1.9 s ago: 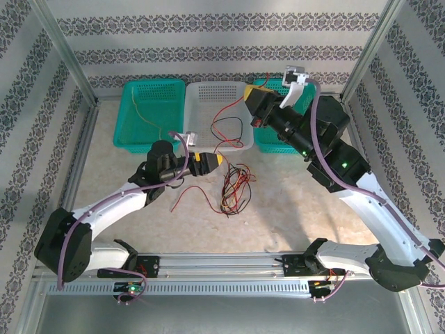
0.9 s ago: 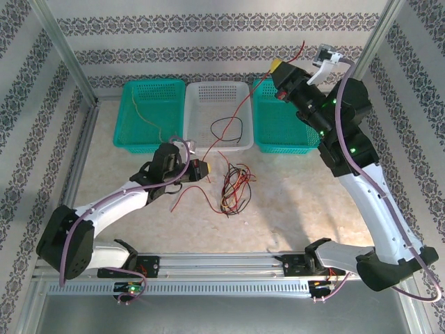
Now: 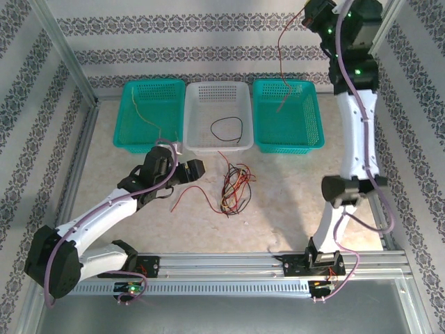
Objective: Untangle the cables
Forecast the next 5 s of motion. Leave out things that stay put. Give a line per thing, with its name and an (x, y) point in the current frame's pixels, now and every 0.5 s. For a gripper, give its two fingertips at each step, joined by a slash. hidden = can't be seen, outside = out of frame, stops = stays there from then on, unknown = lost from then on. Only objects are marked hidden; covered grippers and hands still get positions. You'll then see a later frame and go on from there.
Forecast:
red cable: (286, 57) (282, 87) (278, 118) (277, 128) stops
robot's left gripper: (189, 170)/(203, 166) (186, 175)/(200, 172) (181, 179)/(196, 177) (179, 182)/(194, 179) (179, 183)/(194, 180) (179, 183)/(194, 180) (180, 184)/(194, 181) (179, 186)/(192, 182) (179, 190)/(190, 187) (154, 179)/(164, 173) (153, 180)/(163, 174)
robot's right gripper: outside (293, 63)/(296, 66) (269, 98)/(283, 103) (250, 110)/(266, 114) (243, 109)/(259, 114) (241, 113)/(256, 116) (242, 118)/(257, 120) (234, 137)/(252, 135) (216, 175)/(228, 172) (205, 199)/(213, 197) (203, 204)/(209, 202)

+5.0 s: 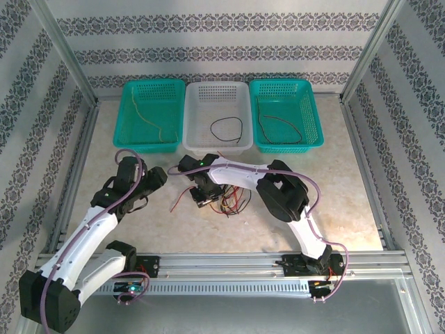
red cable: (207, 200) (207, 200) (207, 200) (207, 200) (207, 200) (207, 200) (207, 200) (207, 200) (210, 195) (218, 183) (227, 168)
robot's left gripper: (153, 180)/(163, 174) (154, 183)/(163, 177) (154, 183)/(164, 177) (172, 169)/(181, 164) (174, 174)/(182, 168) (173, 175)/(182, 169) (173, 175)/(182, 170) (174, 176)/(183, 171) (179, 176)/(189, 170) (213, 153)/(225, 159) (229, 150)/(240, 167)
robot's right gripper: (204, 204)/(209, 202) (206, 202)/(212, 199) (209, 199)/(209, 199) (206, 153)/(211, 153) (226, 192)/(235, 190) (233, 195)/(235, 195) (235, 187)/(236, 187) (233, 193)/(237, 192) (234, 183)/(234, 183) (237, 147)/(237, 147) (241, 126)/(241, 126)

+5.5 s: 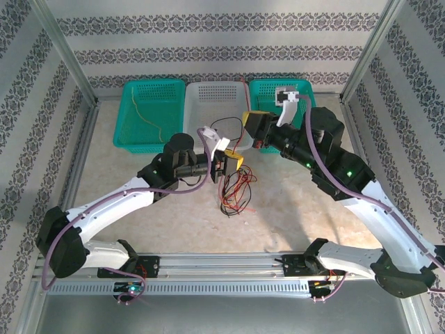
red cable: (235, 153) (239, 139) (268, 111) (281, 111) (282, 125) stops
black cable: (234, 185) (234, 185) (234, 185) (234, 185) (234, 185) (234, 185) (233, 185) (233, 184) (229, 179) (223, 171) (221, 167)
red cable: (232, 182) (232, 182) (232, 182) (232, 182) (232, 182) (232, 182) (232, 183) (231, 184) (228, 188) (224, 194) (224, 194)
robot's left gripper: (242, 159)/(242, 159) (240, 156)/(247, 161) (204, 155)/(221, 160) (197, 159)/(215, 164) (187, 160)/(206, 163) (186, 161)/(204, 163) (187, 163)/(205, 164) (176, 160)/(194, 160) (183, 166)/(200, 165) (195, 162)/(210, 164) (203, 158)/(216, 161)
robot's right gripper: (244, 114)/(244, 114) (247, 106)/(247, 106) (290, 64)/(291, 64) (306, 56)/(307, 57) (295, 65)/(304, 70) (252, 143)/(263, 144) (236, 178)/(246, 176) (238, 169)/(239, 169) (229, 167)/(230, 167) (230, 149)/(230, 149) (231, 144)/(231, 144)

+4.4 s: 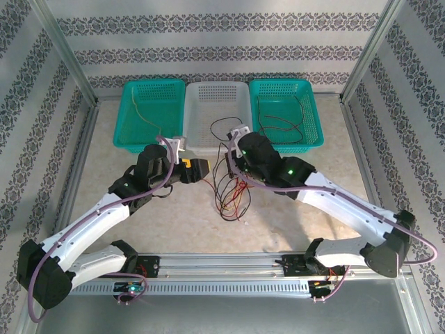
black cable: (223, 171) (221, 168) (218, 165) (217, 162) (216, 159) (215, 153) (215, 145) (212, 137) (209, 124) (210, 116) (216, 113)
robot's left gripper: (194, 162)/(209, 164) (202, 160)/(216, 163) (204, 151)/(217, 155) (215, 148)/(218, 149) (207, 142)/(207, 142) (209, 142)/(209, 142) (210, 134)/(210, 134) (205, 127)/(205, 127) (202, 121)/(202, 121) (198, 95)/(198, 95) (204, 80)/(209, 78)
robot's right gripper: (228, 154)/(228, 154) (231, 144)/(231, 144) (230, 146)/(230, 146) (227, 148)/(227, 148) (236, 148)/(247, 146) (218, 156)/(235, 154) (211, 161)/(220, 162) (211, 155)/(225, 158) (203, 152)/(217, 155) (246, 145)/(261, 150) (268, 167)/(286, 172)

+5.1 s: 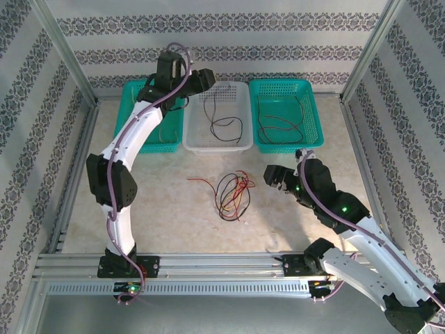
red cable: (241, 188) (241, 188) (241, 188) (241, 188) (240, 188) (237, 185) (237, 175) (237, 171) (231, 170) (224, 162) (220, 158)
black cable: (234, 200) (234, 200) (234, 200) (234, 200) (234, 201) (229, 202) (231, 206) (235, 210) stops
yellow cable: (234, 197) (234, 197) (234, 197) (234, 197) (234, 197) (234, 194) (237, 185) (238, 181) (220, 182) (217, 179) (215, 178)
robot's left gripper: (203, 80)/(212, 77) (190, 99)/(202, 97) (172, 151)/(184, 150) (171, 155)/(183, 154) (169, 156)/(182, 155) (171, 155)/(183, 154) (186, 147)/(194, 148) (227, 155)/(233, 159) (237, 159)/(239, 160) (232, 147)/(232, 147) (229, 148)/(229, 148)
robot's right gripper: (268, 169)/(287, 173) (263, 173)/(283, 177) (251, 182)/(264, 184) (245, 175)/(254, 176) (242, 176)/(246, 177) (237, 168)/(237, 168) (243, 145)/(243, 145) (238, 137)/(238, 137) (233, 133)/(233, 133) (238, 151)/(256, 152) (228, 178)/(245, 177)

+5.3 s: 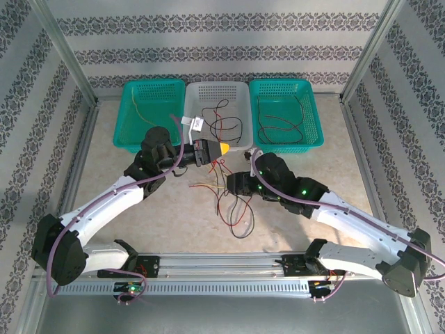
red cable: (220, 157) (205, 145) (200, 153) (184, 142) (193, 134) (192, 130) (194, 133) (201, 145) (224, 141) (287, 104) (289, 100)
black cable: (225, 184) (228, 170) (221, 181) (180, 168) (220, 185) stops
robot's left gripper: (228, 147)/(228, 147) (178, 125)/(178, 125) (172, 126)/(173, 126) (199, 116)/(199, 116) (199, 108)/(199, 108) (202, 106)/(202, 106) (202, 104)/(202, 104) (201, 109)/(201, 109) (191, 113)/(195, 115) (190, 141)/(198, 138) (188, 155)/(198, 152)
robot's right gripper: (228, 180)/(238, 178) (269, 170)/(269, 170) (266, 178)/(277, 183) (224, 167)/(243, 161) (191, 144)/(210, 133) (180, 142)/(198, 130) (183, 138)/(191, 133) (195, 137)/(195, 137) (224, 131)/(224, 131) (296, 80)/(296, 80) (293, 78)/(297, 80)

